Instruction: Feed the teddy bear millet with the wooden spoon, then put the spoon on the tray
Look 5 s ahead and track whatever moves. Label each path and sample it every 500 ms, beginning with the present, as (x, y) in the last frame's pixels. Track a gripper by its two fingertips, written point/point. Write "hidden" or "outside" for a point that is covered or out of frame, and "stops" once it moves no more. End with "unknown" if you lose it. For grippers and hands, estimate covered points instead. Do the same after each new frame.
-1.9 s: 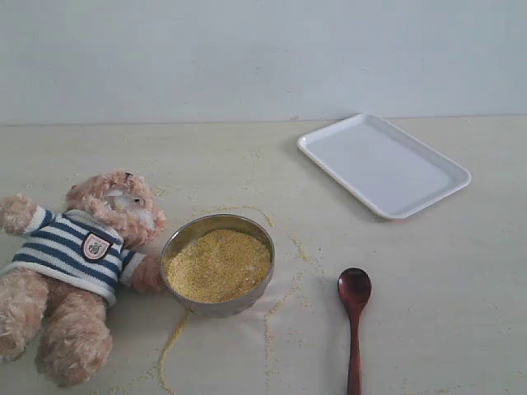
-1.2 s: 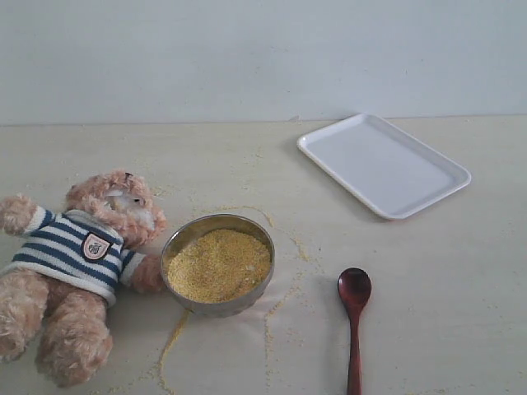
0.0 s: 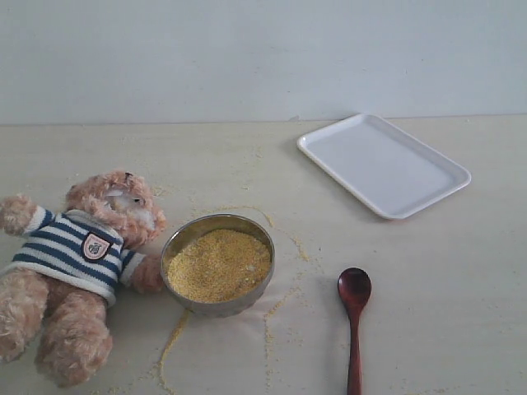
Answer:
teddy bear in striped sweater: (74, 268) (74, 268) (74, 268) (82, 260) (89, 252) (74, 241) (54, 210) (53, 197) (58, 206) (59, 181) (59, 191)
robot's left gripper: outside outside/(60, 250) outside/(68, 243) outside/(74, 265) (31, 269)/(103, 270) (62, 271)/(87, 270) outside/(15, 183) (10, 227)/(34, 219) (19, 225)/(43, 218) (26, 202)/(48, 194) (26, 205)/(48, 200)

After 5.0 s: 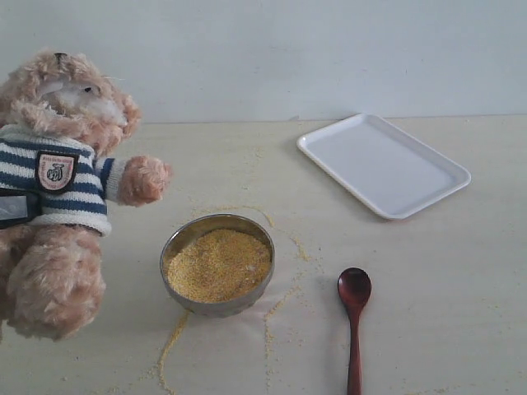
teddy bear in striped sweater: (59, 191) (63, 205) (66, 218) (69, 232) (66, 229) (63, 227) (63, 227) (63, 227) (42, 215) (41, 199) (39, 192)
dark red wooden spoon: (354, 321) (354, 321) (354, 321) (354, 321) (354, 321) (354, 322) (356, 327) (357, 332) (361, 235) (283, 209) (243, 220)
robot's left gripper: (26, 205)/(48, 200) (15, 201)/(38, 197) (29, 218)/(51, 210) (47, 243)/(68, 237) (39, 234)/(61, 229) (34, 232)/(57, 231) (34, 232)/(57, 231) (33, 231)/(56, 231) outside/(17, 221) (37, 202)/(59, 199) outside/(21, 198)
robot's right gripper: outside outside outside (361, 337)/(391, 312) (341, 334)/(375, 308) (343, 350)/(377, 324) (344, 364)/(377, 337) (362, 356)/(370, 350) (388, 273)/(396, 263) (293, 179)/(293, 167) (273, 214)/(270, 204)

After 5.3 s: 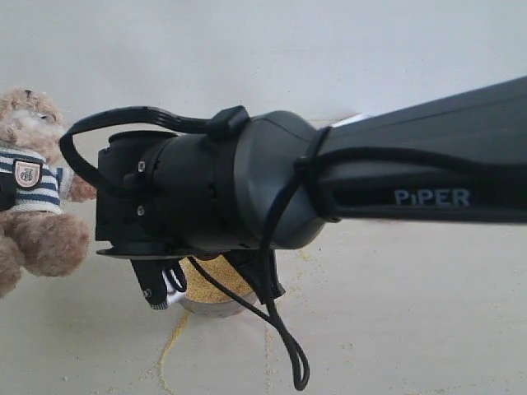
teddy bear in striped sweater: (35, 191) (35, 191) (38, 191) (58, 207) (86, 256) (97, 275) (99, 273) (99, 273) (100, 271) (98, 263) (95, 254)
dark red wooden spoon: (243, 235) (253, 252) (270, 253) (287, 241) (290, 206) (215, 169) (188, 171) (197, 179) (194, 177) (205, 171) (224, 163)
robot's left gripper: outside/(19, 196) outside/(21, 196) outside/(22, 196) (41, 207)/(63, 201) (72, 274)/(91, 264) (92, 293)/(107, 281) (95, 290)/(109, 278) (96, 290)/(110, 277) (96, 288)/(110, 276) (100, 278)/(113, 267) (100, 277)/(113, 267)
robot's right gripper: (263, 224)/(259, 215) (275, 253)/(271, 243) (288, 260)/(286, 249) (287, 258)/(290, 247) (317, 208)/(320, 199) (202, 164)/(209, 155) (201, 197)/(204, 186) (208, 177)/(208, 165) (215, 177)/(215, 165) (205, 164)/(204, 151) (233, 158)/(233, 145)

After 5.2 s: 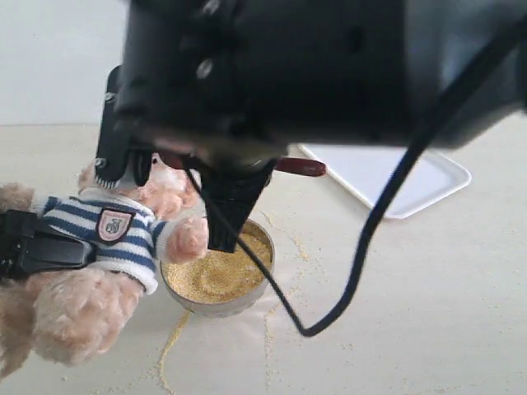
teddy bear in striped sweater: (94, 250) (81, 225) (71, 206) (71, 207) (71, 207) (71, 207) (71, 207) (79, 209) (85, 229) (92, 244) (98, 256)
dark red wooden spoon: (232, 160) (250, 206) (264, 243) (268, 246) (269, 245) (265, 239) (263, 234) (279, 245) (285, 258) (291, 250) (300, 239)
robot's left gripper: (90, 262)/(106, 254) (59, 231)/(79, 224) (66, 214)/(85, 207) (66, 214)/(85, 208) (66, 214)/(85, 208) (66, 214)/(85, 208) (65, 214)/(84, 208) (72, 215)/(91, 210) (81, 241)/(98, 234) (93, 277)/(109, 265) (99, 284)/(113, 271)
robot's right gripper: (249, 169)/(251, 157) (290, 216)/(290, 205) (282, 252)/(280, 242) (282, 252)/(281, 241) (279, 256)/(279, 245) (276, 244)/(276, 234) (267, 241)/(268, 231) (292, 257)/(297, 248) (283, 267)/(289, 260) (285, 274)/(291, 267) (299, 253)/(305, 246)

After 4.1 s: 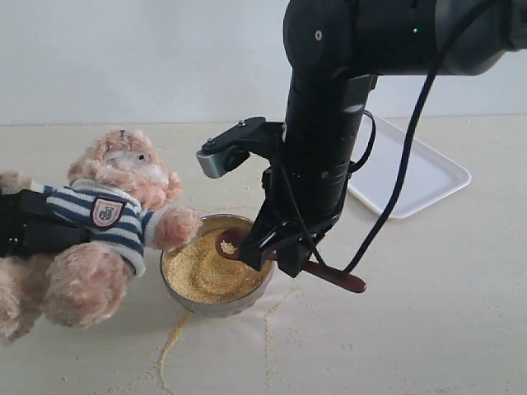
teddy bear in striped sweater: (86, 234) (93, 246) (99, 258) (100, 257) (101, 254) (102, 250) (102, 250) (102, 251) (101, 254) (100, 257) (99, 259)
dark red wooden spoon: (285, 260) (293, 248) (301, 236) (262, 189) (216, 153) (199, 158) (196, 158) (181, 163) (167, 166) (155, 167) (142, 168)
robot's left gripper: (83, 248)/(99, 239) (95, 277)/(110, 265) (99, 288)/(113, 275) (100, 283)/(114, 270) (102, 280)/(116, 266) (104, 273)/(117, 259) (105, 273)/(118, 259) (105, 273)/(118, 259) (105, 273)/(118, 260) (105, 273)/(118, 260) (100, 275)/(113, 263)
robot's right gripper: (284, 273)/(291, 266) (284, 266)/(290, 259) (303, 251)/(309, 243) (261, 185)/(269, 179) (206, 179)/(214, 173) (207, 177)/(213, 168) (208, 170)/(213, 161) (200, 169)/(202, 158) (170, 160)/(171, 148) (167, 155)/(168, 144) (192, 172)/(193, 161)

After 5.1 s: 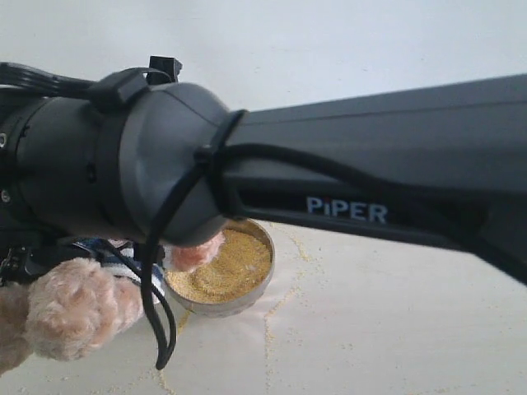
teddy bear in striped sweater: (99, 260) (92, 242) (86, 225) (80, 218) (75, 215) stops
dark red wooden spoon: (140, 169) (222, 118) (304, 108) (353, 224) (287, 219) (258, 239) (262, 256) (272, 270) (281, 266) (284, 255) (285, 244)
robot's left gripper: (100, 275)/(113, 263) (102, 271)/(115, 259) (86, 248)/(100, 236) (77, 235)/(92, 222) (69, 231)/(85, 219) (51, 236)/(70, 225) (62, 234)/(79, 223) stops
robot's right gripper: (192, 170)/(194, 158) (193, 144)/(196, 131) (331, 101)/(340, 90) (365, 223)/(370, 211) (288, 210)/(287, 199) (272, 241)/(270, 231) (274, 263)/(273, 252) (289, 274)/(289, 263) (290, 277)/(291, 267) (295, 263)/(297, 253) (294, 248)/(296, 237)

